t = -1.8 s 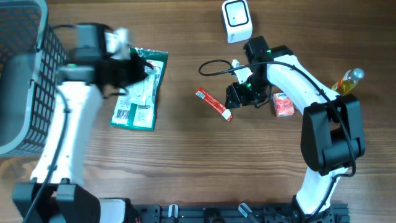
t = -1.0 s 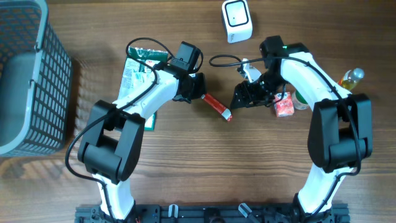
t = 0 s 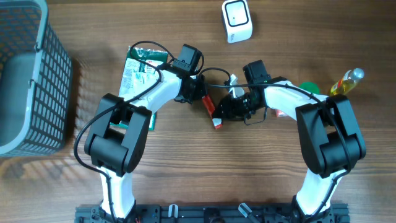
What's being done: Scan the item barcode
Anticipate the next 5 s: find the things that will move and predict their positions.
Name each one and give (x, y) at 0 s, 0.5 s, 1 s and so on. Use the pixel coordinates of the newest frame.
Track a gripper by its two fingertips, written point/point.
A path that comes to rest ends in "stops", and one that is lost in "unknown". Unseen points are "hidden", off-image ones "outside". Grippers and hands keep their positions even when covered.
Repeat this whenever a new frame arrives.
red stick packet: (211, 109) (211, 109) (213, 105) (213, 103) (213, 102) (213, 101) (213, 99) (213, 98) (212, 98) (213, 98) (231, 66)
robot's left gripper: (202, 96)/(202, 96) (198, 96)/(198, 96) (197, 102)/(197, 102) (199, 88)/(199, 88) (201, 94)/(201, 94) (202, 93)/(202, 93) (202, 93)/(203, 93) (202, 94)/(203, 93) (163, 71)/(166, 70) (117, 62)/(147, 54) (117, 62)/(147, 54)
robot's right gripper: (213, 116)/(219, 117) (223, 117)/(223, 117) (220, 117)/(223, 118) (220, 113)/(228, 116) (229, 109)/(238, 113) (222, 108)/(232, 115) (218, 107)/(223, 110) (225, 106)/(225, 106) (225, 106)/(225, 106) (223, 105)/(223, 105) (237, 97)/(237, 97)

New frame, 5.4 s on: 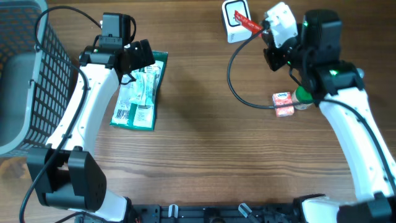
red stick packet: (252, 25) (247, 21) (243, 16) (238, 11) (249, 44) (260, 76) (260, 93) (260, 103) (273, 104) stops
robot's left gripper: (117, 62)/(147, 54) (117, 62)/(147, 54) (117, 62)/(147, 54) (117, 62)/(147, 54) (117, 62)/(147, 54) (117, 62)/(146, 54) (117, 62)/(147, 54) (117, 62)/(147, 54) (117, 62)/(147, 54) (117, 62)/(147, 54) (125, 80)/(141, 76)
robot's right gripper: (264, 37)/(264, 36) (252, 14)/(252, 14) (248, 29)/(248, 28) (244, 28)/(244, 28) (241, 34)/(241, 34) (261, 74)/(262, 74) (254, 102)/(272, 105) (247, 92)/(249, 92) (267, 105)/(271, 105) (213, 92)/(225, 93) (213, 95)/(230, 96)

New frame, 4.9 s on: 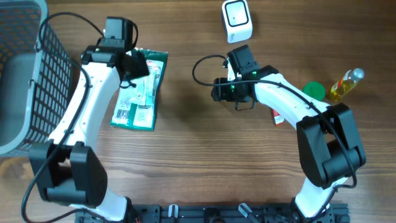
small teal wipes packet: (142, 87) (142, 89) (142, 89) (162, 85) (189, 90) (212, 106) (211, 106) stops
robot's left gripper: (122, 73)/(142, 68) (127, 96)/(144, 91) (139, 100)/(145, 98) (148, 87)/(148, 87) (207, 111)/(208, 111) (199, 105)/(199, 105) (204, 111)/(204, 111) (197, 115)/(197, 115) (209, 105)/(209, 105) (200, 106)/(200, 106) (198, 106)/(198, 106)
robot's right gripper: (213, 94)/(229, 95) (214, 96)/(232, 97) (214, 96)/(232, 97) (218, 96)/(235, 98) (237, 87)/(252, 89) (234, 91)/(234, 91) (218, 96)/(219, 96) (219, 99)/(220, 99) (219, 99)/(220, 99) (215, 99)/(217, 99) (216, 122)/(217, 122)

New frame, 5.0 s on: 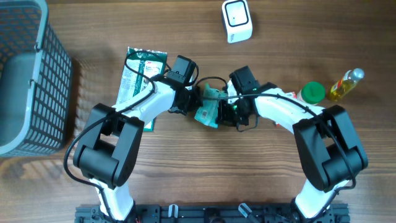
robot's left gripper: (198, 106)/(198, 106) (189, 91)/(190, 91) (199, 116)/(199, 116) (196, 101)/(197, 101) (199, 117)/(199, 117) (187, 99)/(189, 99) (184, 99)/(185, 99) (190, 105)/(191, 104) stops
robot's right gripper: (216, 122)/(217, 122) (212, 87)/(212, 87) (210, 93)/(213, 93) (220, 73)/(229, 74) (221, 89)/(231, 91) (224, 90)/(238, 93) (237, 93)/(252, 96) (225, 103)/(238, 107) (213, 102)/(219, 105) (208, 104)/(214, 106) (211, 105)/(212, 105)

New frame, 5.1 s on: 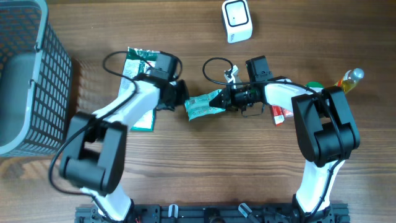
small teal wipes packet: (205, 105) (206, 106) (216, 80) (230, 39) hidden hidden hidden hidden (246, 123) (246, 123) (253, 124)
robot's left gripper: (184, 101)/(186, 100) (110, 80)/(137, 69) stops
robot's right gripper: (211, 105)/(212, 105) (211, 104)/(213, 105) (220, 79)/(221, 79) (243, 24)/(244, 22) outside (242, 14)/(242, 12) (241, 18)/(242, 17) (246, 80)/(247, 79) (237, 89)/(261, 82) (233, 113)/(240, 116) (250, 109)/(260, 111)

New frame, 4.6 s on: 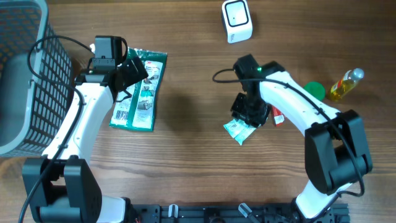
red stick packet: (274, 104) (274, 104) (274, 104) hidden hidden hidden (274, 104) (282, 103) hidden hidden hidden
small teal wipes packet: (246, 123) (254, 124) (254, 124) (254, 124) (246, 116) (244, 114) (244, 112) (267, 111) (273, 110) stops
large green and white package: (139, 89) (139, 89) (139, 89) (139, 89) (139, 89) (139, 89) (139, 89) (139, 89) (139, 89) (139, 89) (154, 94)
robot's left gripper: (113, 81)/(139, 69) (113, 81)/(140, 69) (113, 81)/(140, 69) (113, 81)/(140, 69) (113, 81)/(140, 69) (113, 81)/(140, 69) (113, 81)/(140, 69) (113, 81)/(140, 69) (113, 81)/(140, 69) (122, 70)/(130, 69) (140, 96)/(140, 96)
robot's right gripper: (239, 121)/(248, 125) (251, 111)/(261, 112) (251, 114)/(268, 125) (258, 116)/(272, 129) (251, 114)/(258, 120) (231, 90)/(231, 90) (233, 115)/(233, 115) (260, 116)/(269, 116) (208, 92)/(222, 94) (214, 96)/(232, 99) (214, 96)/(234, 99)

